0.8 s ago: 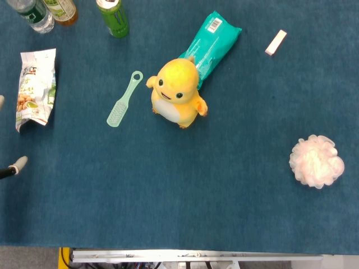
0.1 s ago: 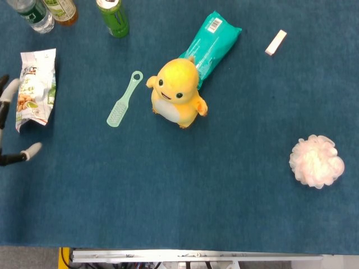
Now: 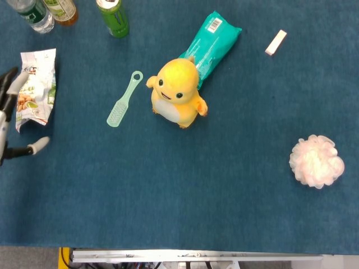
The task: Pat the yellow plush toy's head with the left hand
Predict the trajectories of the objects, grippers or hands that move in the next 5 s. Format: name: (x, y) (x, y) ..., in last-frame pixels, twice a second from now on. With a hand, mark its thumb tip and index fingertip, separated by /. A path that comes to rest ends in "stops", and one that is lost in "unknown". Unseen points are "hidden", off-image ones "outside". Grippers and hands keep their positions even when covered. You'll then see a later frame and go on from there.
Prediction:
left robot hand: (48, 138)/(27, 73) (109, 119)/(99, 50) (150, 109)/(149, 43) (179, 104)/(183, 41) (201, 100)/(205, 47) (203, 110)/(208, 55) (204, 106)/(209, 49) (205, 100)/(208, 45) (204, 107)/(207, 51) (206, 104)/(209, 48) (207, 107)/(210, 50)

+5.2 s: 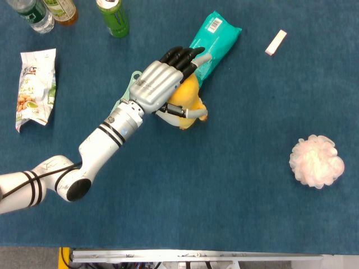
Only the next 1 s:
left robot hand: (207, 112)/(210, 55) (212, 131)/(221, 73) (199, 112)/(203, 52)

